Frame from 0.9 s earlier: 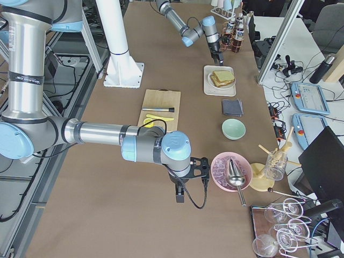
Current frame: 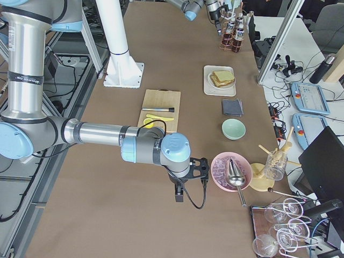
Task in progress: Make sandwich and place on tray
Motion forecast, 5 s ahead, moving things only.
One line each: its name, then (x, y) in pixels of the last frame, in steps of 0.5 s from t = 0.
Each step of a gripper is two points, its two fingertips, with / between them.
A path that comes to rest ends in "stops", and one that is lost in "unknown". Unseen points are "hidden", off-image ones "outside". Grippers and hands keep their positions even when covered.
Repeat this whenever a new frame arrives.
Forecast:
robot's left gripper: (219, 32)/(220, 35) (216, 12)/(215, 16) (210, 2)/(209, 6) (203, 1)/(203, 5) outside outside stops
robot's right gripper: (181, 176)/(181, 196) (187, 166)/(186, 186) (195, 159)/(194, 179) (195, 158)/(194, 178) (194, 158)/(193, 177) (195, 161)/(193, 179) (193, 166)/(192, 184) stops

